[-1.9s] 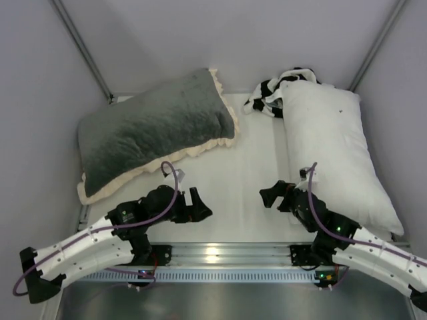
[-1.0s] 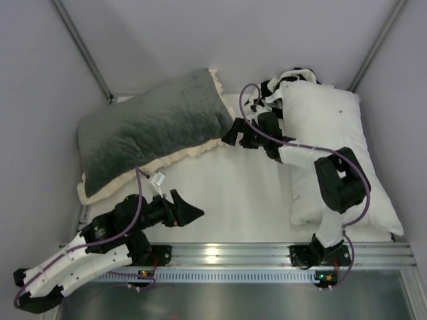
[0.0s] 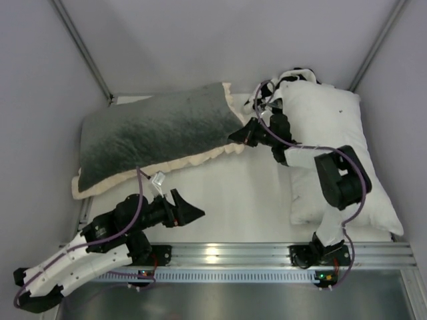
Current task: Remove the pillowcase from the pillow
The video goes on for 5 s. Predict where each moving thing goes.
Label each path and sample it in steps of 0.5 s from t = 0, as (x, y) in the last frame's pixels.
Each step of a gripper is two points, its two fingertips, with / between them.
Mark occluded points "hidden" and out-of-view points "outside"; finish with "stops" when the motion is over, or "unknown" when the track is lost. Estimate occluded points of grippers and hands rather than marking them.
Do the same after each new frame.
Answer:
grey and white ruffled pillowcase: (156, 137) (179, 143) (177, 159) (192, 169) (221, 183) (230, 180) (237, 181) (237, 181) (237, 180) (237, 180) (233, 180)
robot's left gripper: (191, 214)/(204, 212) (189, 216)/(208, 213) (183, 200)/(193, 197) (167, 178)/(183, 174) (176, 155)/(197, 152) (198, 150)/(219, 150) (183, 161)/(202, 166) (181, 191)/(194, 183) (183, 197)/(191, 182) (193, 182)/(201, 170) (188, 162)/(188, 162)
robot's right gripper: (230, 137)/(230, 137) (249, 130)/(249, 130) (232, 167)/(233, 167) (220, 216)/(220, 216) (198, 242)/(198, 241) (219, 221)/(219, 221) (231, 194)/(231, 193) (249, 192)/(249, 191) (249, 194)/(249, 194) (250, 199)/(250, 199) (245, 208)/(245, 208)

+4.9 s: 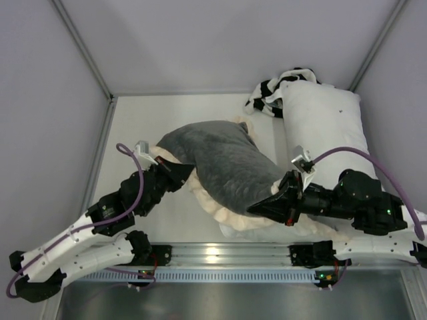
grey and white ruffled pillowcase: (237, 180) (204, 176) (219, 177) (228, 173) (239, 178) (239, 179) (239, 179) (221, 172) (187, 177) (169, 181) (169, 181)
white inner pillow: hidden (191, 176) (218, 177) (228, 173) (239, 178) (239, 179) (239, 179) (221, 172) (187, 177) (169, 181) (169, 181)
robot's left gripper: (192, 165)/(192, 165) (193, 133)/(193, 133) (251, 138)/(251, 138) (243, 149)/(247, 150) (216, 156)/(233, 159) (224, 194)/(240, 202) (229, 199)/(229, 199) (218, 201)/(218, 201) (204, 204)/(204, 204) (214, 206)/(214, 206) (211, 205)/(211, 205)
robot's right gripper: (247, 206)/(247, 206) (203, 237)/(203, 236) (234, 200)/(234, 199) (262, 198)/(282, 196) (278, 172)/(299, 174) (252, 191)/(276, 189) (254, 202)/(277, 205) (240, 189)/(262, 192) (209, 160)/(230, 158) (224, 172)/(246, 169) (218, 184)/(240, 182)

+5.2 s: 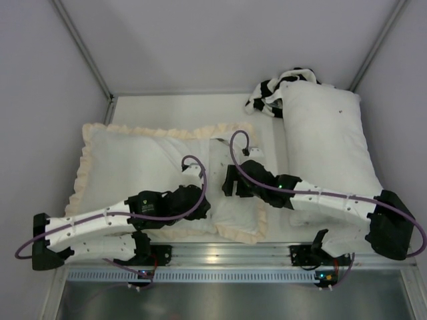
grey and white ruffled pillowcase: (169, 181) (169, 181) (173, 182) (173, 183) (173, 183) (173, 183) (174, 183) (175, 184) (175, 184) (175, 181) (172, 173)
white inner pillow: (169, 181) (169, 181) (173, 182) (173, 183) (173, 183) (173, 183) (174, 183) (175, 184) (175, 184) (174, 180) (169, 172)
robot's left gripper: (209, 206)/(209, 206) (209, 206)/(209, 206) (209, 201)/(219, 203) (219, 198)/(240, 204) (221, 200)/(241, 207) (234, 200)/(255, 207) (237, 201)/(254, 208) (230, 201)/(252, 209) (238, 203)/(238, 203) (233, 186)/(233, 186) (222, 172)/(222, 172)
robot's right gripper: (224, 188)/(242, 187) (252, 200)/(252, 200) (252, 211)/(252, 211) (252, 210)/(252, 210) (254, 210)/(255, 210) (254, 210)/(255, 211) (256, 211)/(257, 211) (258, 212)/(258, 212) (259, 213)/(259, 213) (255, 211)/(256, 211) (248, 210)/(248, 210)

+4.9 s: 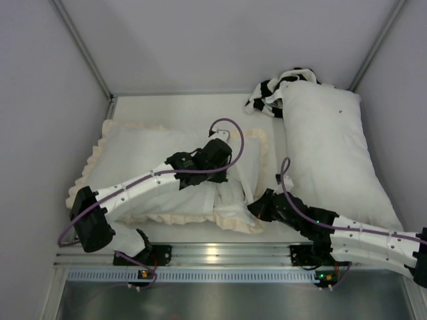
grey and white ruffled pillowcase: (172, 175) (169, 173) (162, 184) (160, 185) (160, 185) (160, 182) (159, 186) (162, 186) (168, 183) stops
white inner pillow: (169, 173) (162, 169) (153, 178) (152, 180) (152, 180) (153, 181) (153, 184) (160, 183) (170, 178) stops
robot's left gripper: (223, 173)/(223, 173) (211, 144)/(211, 144) (194, 183)/(194, 183) (195, 191)/(195, 191) (193, 193)/(193, 193) (179, 199)/(179, 199) (173, 203)/(173, 203) (203, 195)/(203, 195) (229, 179)/(229, 179) (231, 180)/(231, 180) (203, 182)/(219, 183)
robot's right gripper: (248, 208)/(248, 208) (254, 226)/(254, 226) (230, 192)/(245, 187) (212, 190)/(225, 183) (223, 179)/(224, 179) (244, 163)/(244, 163) (236, 163)/(247, 162) (248, 178)/(265, 176) (247, 199)/(257, 197) (232, 201)/(242, 201) (234, 199)/(234, 199)

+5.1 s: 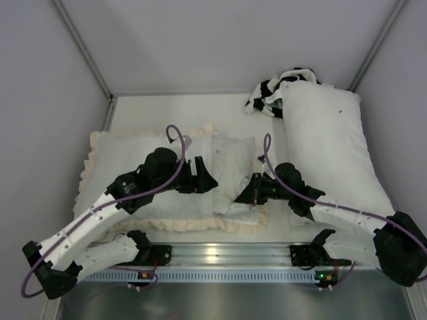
grey and white ruffled pillowcase: (169, 183) (169, 183) (179, 184) (193, 184) (199, 185) (198, 185) (187, 178) (188, 177) (194, 169) (201, 159) (186, 157)
white inner pillow: (171, 178) (173, 179) (191, 177) (220, 174) (228, 172) (219, 172) (206, 168) (210, 167) (225, 162) (240, 155) (227, 156)
robot's left gripper: (199, 183)/(216, 184) (201, 186)/(203, 186) (193, 187)/(193, 187) (197, 183)/(197, 183) (190, 182)/(208, 181) (207, 203)/(218, 203) (214, 218)/(230, 215) (225, 211)/(229, 210) (215, 194)/(215, 194) (208, 183)/(208, 183) (191, 185)/(202, 178)
robot's right gripper: (234, 199)/(235, 199) (238, 199)/(238, 199) (253, 187)/(253, 187) (298, 178)/(299, 178) (295, 178)/(296, 178) (275, 179)/(276, 179) (261, 176)/(261, 176) (265, 181)/(266, 181) (284, 183)/(284, 183) (300, 185)/(300, 184) (282, 184)/(283, 184)

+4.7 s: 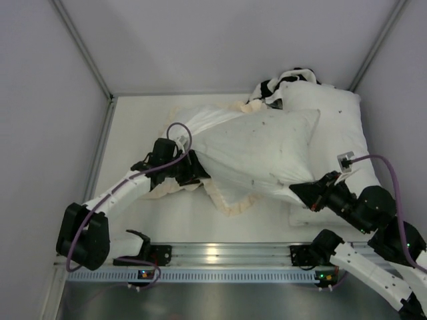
grey and white ruffled pillowcase: (200, 155) (172, 159) (217, 136) (230, 129) stops
white inner pillow: (241, 152) (214, 160) (234, 163) (240, 165) (240, 165) (223, 161) (203, 156) stops
robot's left gripper: (199, 181)/(209, 176) (187, 194)/(199, 185) (201, 172)/(213, 165) (166, 164)/(183, 155) (179, 181)/(192, 175) (182, 186)/(194, 181) (183, 188)/(195, 183) (185, 201)/(196, 195) (184, 219)/(195, 212) (183, 229)/(197, 218) (187, 224)/(200, 212)
robot's right gripper: (292, 183)/(292, 183) (262, 195)/(263, 195) (222, 232)/(223, 230) (218, 229)/(232, 212) (266, 165)/(286, 163) (233, 195)/(247, 193) (201, 194)/(213, 189) (222, 184)/(237, 177) (221, 187)/(221, 186) (219, 174)/(220, 173) (218, 176)/(218, 176)

